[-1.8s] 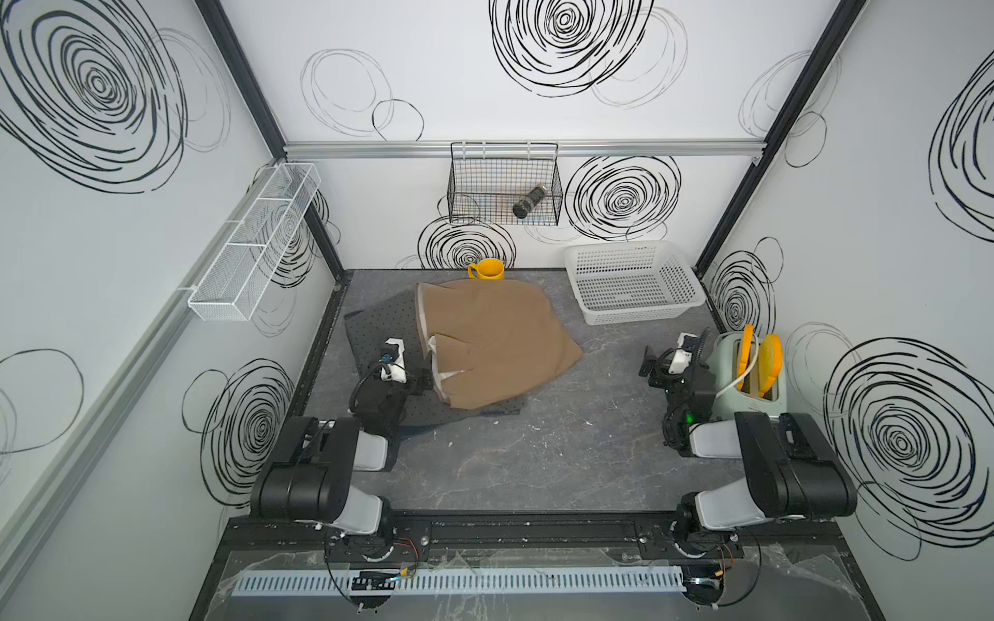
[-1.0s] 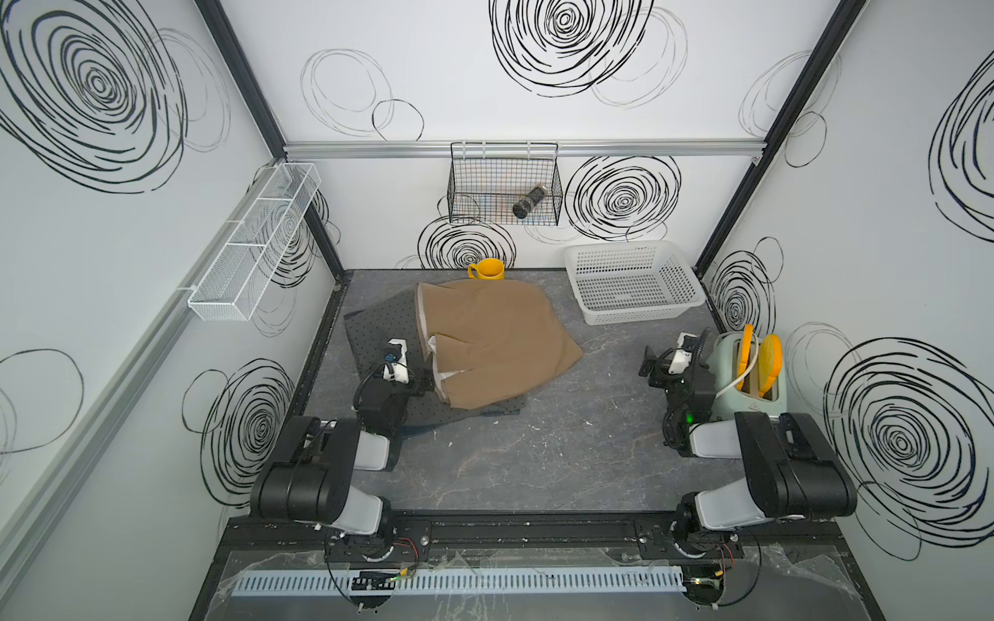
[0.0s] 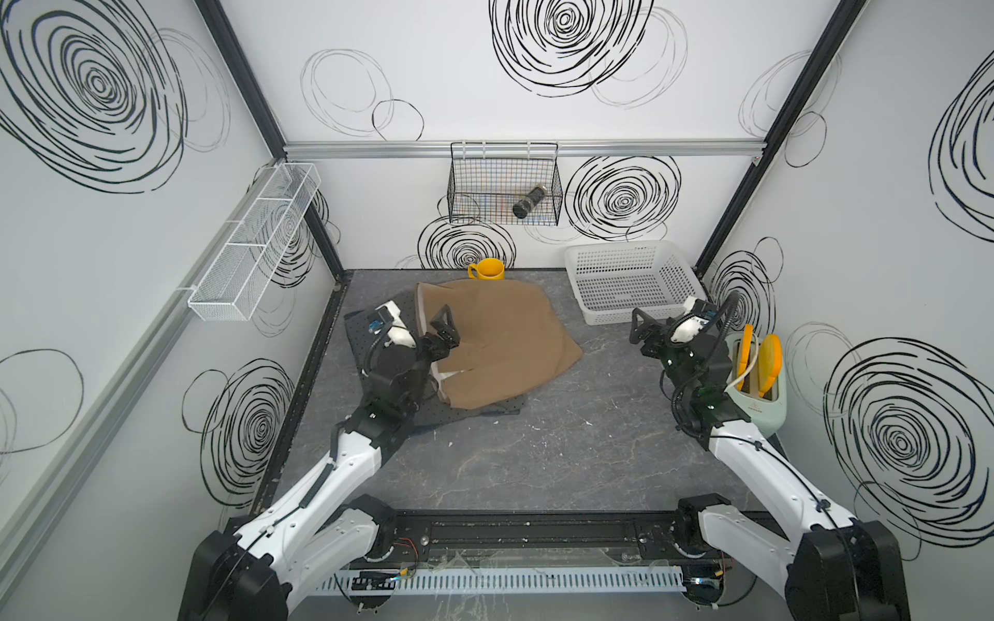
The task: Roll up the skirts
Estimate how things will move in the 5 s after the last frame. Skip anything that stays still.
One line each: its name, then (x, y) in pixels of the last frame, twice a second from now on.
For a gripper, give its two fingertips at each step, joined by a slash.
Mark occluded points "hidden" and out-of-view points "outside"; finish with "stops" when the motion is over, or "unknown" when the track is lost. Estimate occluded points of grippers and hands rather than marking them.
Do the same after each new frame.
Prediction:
brown skirt: (491, 340) (491, 340) (491, 340) (491, 340) (492, 340) (491, 343) (489, 342) (520, 386) (534, 406) (532, 393) (529, 380)
robot's left gripper: (412, 322)/(446, 307) (440, 398)/(472, 381) (443, 415)/(465, 396) (454, 406)/(466, 394) (452, 393)/(453, 392) (458, 400)/(459, 399) (451, 385)/(452, 385) (477, 439)/(478, 438) (473, 484)/(474, 483) (451, 405)/(452, 403) (452, 356)/(453, 355)
robot's right gripper: (634, 310)/(665, 319) (560, 366)/(583, 378) (575, 356)/(588, 370) (575, 344)/(581, 351) (573, 345)/(585, 358) (570, 372)/(582, 388) (579, 357)/(580, 358) (618, 384)/(619, 385) (629, 436)/(631, 437) (620, 378)/(621, 379) (603, 349)/(604, 350)

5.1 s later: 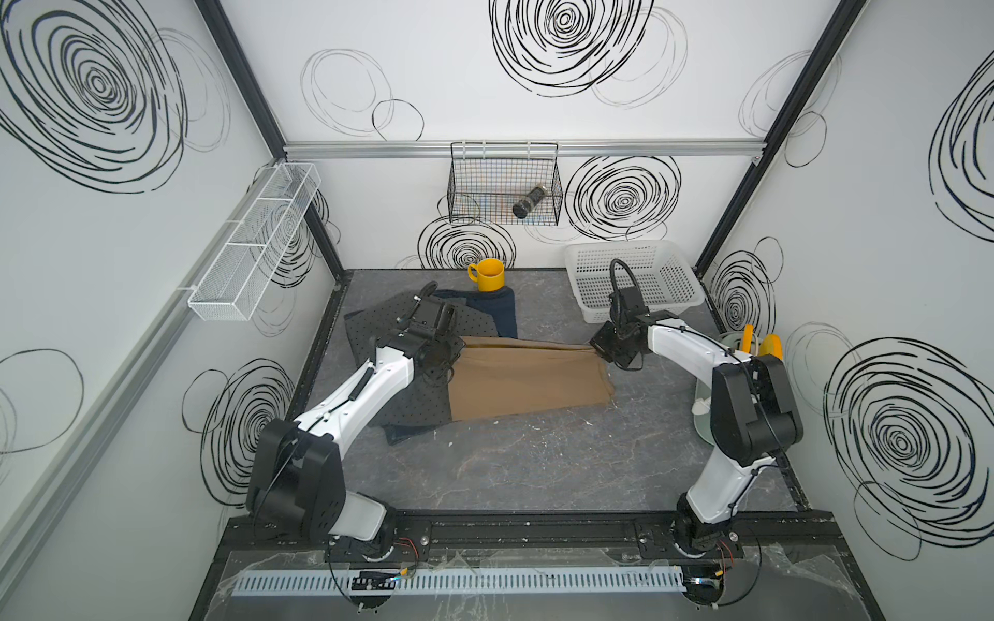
brown skirt: (528, 379) (529, 375) (530, 374) (530, 374) (530, 374) (528, 375) (534, 382) (541, 390) stops
robot's left gripper: (450, 354)/(451, 353) (457, 348)/(458, 347) (433, 345)/(460, 322) (502, 343)/(527, 341) (533, 337)/(552, 338) (523, 332)/(555, 331) (498, 345)/(531, 342) (512, 381)/(547, 378) (545, 401)/(574, 400) (518, 407)/(541, 408) (485, 408)/(517, 401)
robot's right gripper: (600, 351)/(601, 352) (601, 350)/(603, 351) (606, 332)/(625, 348) (604, 367)/(629, 380) (600, 380)/(619, 391) (590, 388)/(598, 393) (589, 403)/(591, 405) (607, 431)/(609, 433) (621, 417)/(638, 430) (595, 381)/(605, 386) (604, 385)/(613, 391)

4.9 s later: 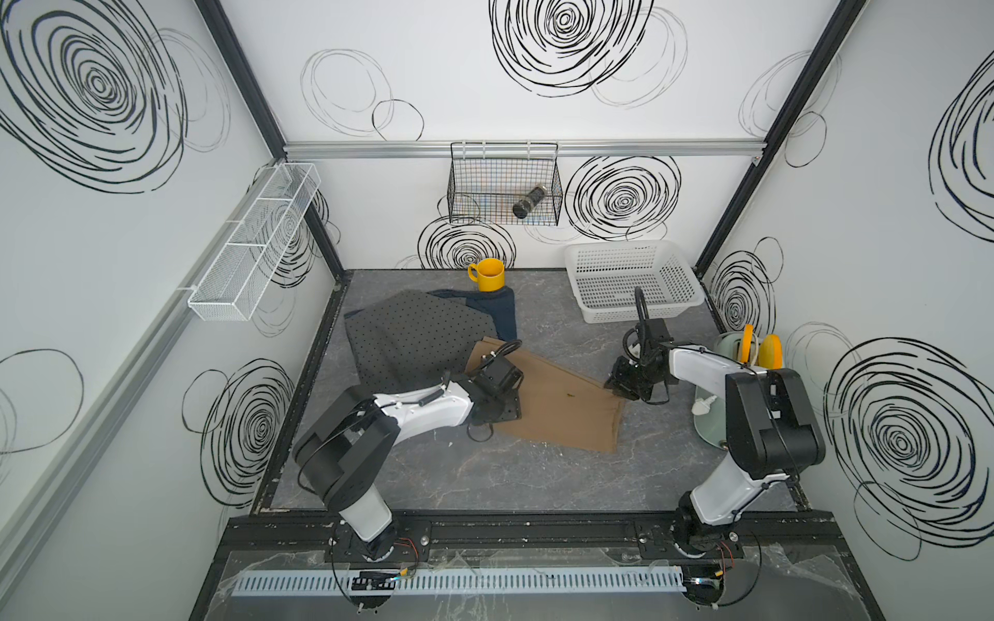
brown skirt: (542, 397) (539, 399) (537, 399) (537, 398) (536, 397) (536, 394) (534, 394) (535, 396) (533, 399) (527, 403) (522, 405)
robot's left gripper: (490, 412)/(516, 407) (505, 375)/(535, 370) (500, 360)/(512, 359) (497, 337)/(531, 336) (591, 425)/(620, 457) (597, 434)/(614, 471) (606, 428)/(616, 461) (609, 444)/(611, 455) (602, 454)/(602, 456) (589, 466)/(590, 469) (575, 465)/(577, 467)
robot's right gripper: (604, 385)/(613, 391) (596, 370)/(608, 376) (592, 430)/(605, 435) (606, 416)/(623, 427) (611, 386)/(628, 397) (612, 391)/(628, 401) (615, 393)/(631, 405) (618, 385)/(635, 399) (617, 389)/(635, 403) (604, 410)/(624, 420) (600, 426)/(619, 434)

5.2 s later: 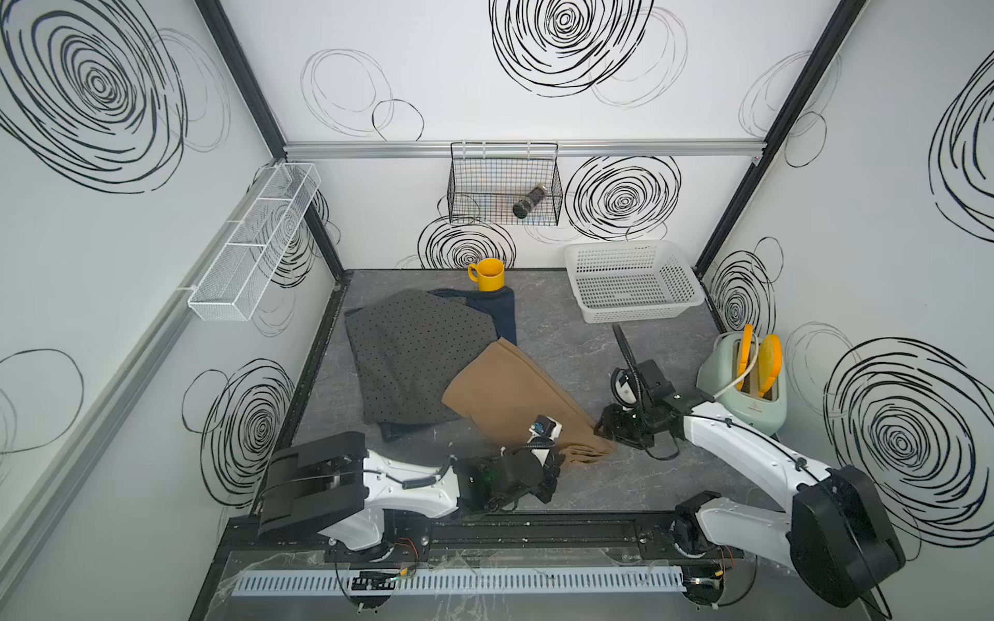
robot's left gripper: (561, 455)/(563, 456) (538, 439)/(540, 439) (524, 445)/(526, 445) (523, 444)/(525, 444) (524, 447)/(526, 447) (512, 448)/(524, 450) (545, 436)/(559, 448) (549, 442)/(561, 472) (544, 445)/(558, 477) (541, 450)/(555, 478) (543, 458)/(545, 461)
robot's right gripper: (595, 431)/(614, 438) (587, 414)/(602, 418) (584, 430)/(594, 432) (562, 427)/(571, 429) (556, 416)/(566, 419) (554, 416)/(565, 419) (558, 415)/(568, 419) stops

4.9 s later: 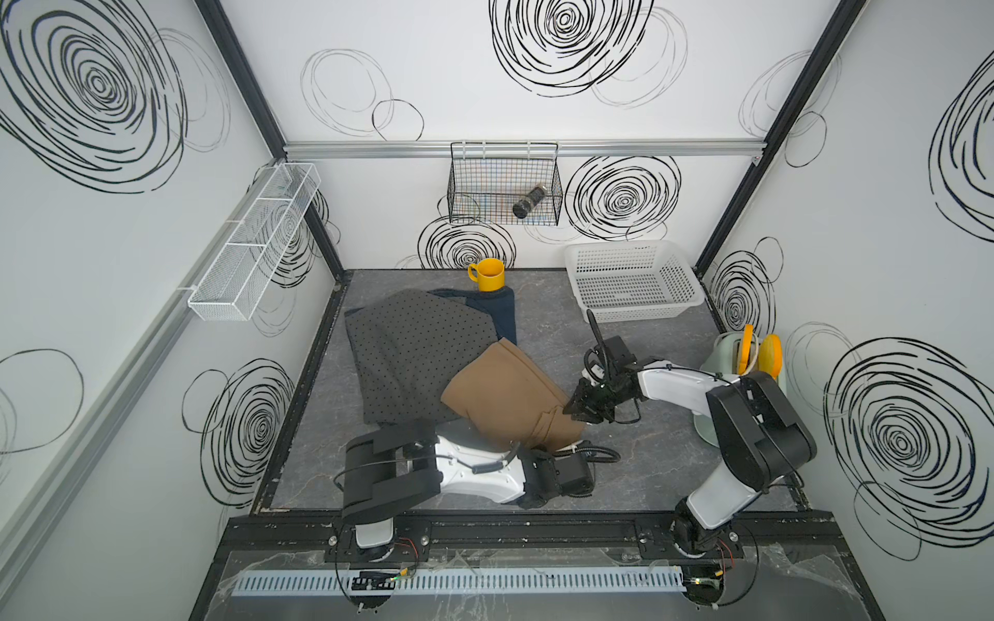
brown skirt: (511, 399) (509, 401) (517, 410) (519, 413) (519, 415) (521, 417) (521, 418) (530, 421) stops
robot's left gripper: (543, 458)/(545, 461) (542, 463)/(544, 466) (552, 470)/(555, 472) (555, 471)/(558, 472) (550, 463)/(551, 464) (552, 468)/(553, 469) (553, 467)/(554, 467) (554, 461)/(558, 462) (535, 446)/(556, 456) (553, 463)/(578, 487) (554, 461)/(578, 493)
robot's right gripper: (564, 411)/(572, 417) (565, 395)/(581, 406) (579, 413)/(598, 422) (572, 424)/(594, 433) (571, 421)/(599, 431) (565, 424)/(592, 436) (567, 426)/(579, 436) (587, 432)/(589, 434) (591, 418)/(593, 420) stops

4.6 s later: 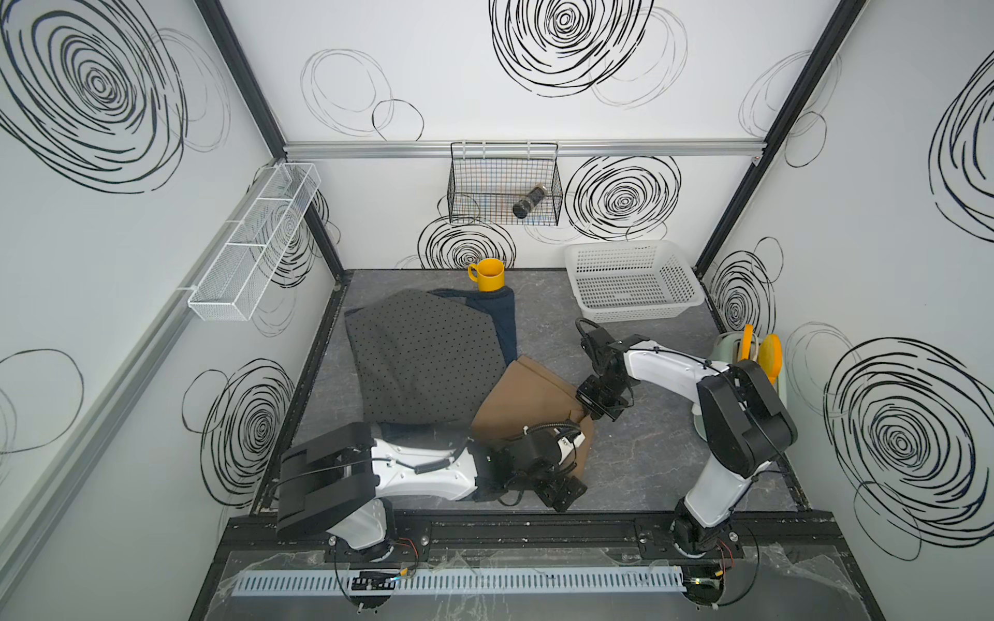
robot's left gripper: (559, 461)/(584, 488) (557, 464)/(579, 494) (551, 467)/(554, 469) (538, 457)/(540, 457) (538, 464)/(540, 464) (536, 467)/(538, 467) (536, 468)/(538, 467) (536, 469)/(538, 468) (535, 469)/(537, 468) (518, 472)/(538, 467) (533, 419)/(547, 422)
robot's right gripper: (586, 418)/(588, 420) (584, 418)/(586, 419) (581, 415)/(583, 417) (577, 413)/(579, 415) (575, 404)/(583, 412) (585, 372)/(603, 389) (559, 408)/(564, 409) (561, 416)/(567, 418) (557, 422)/(563, 423) stops

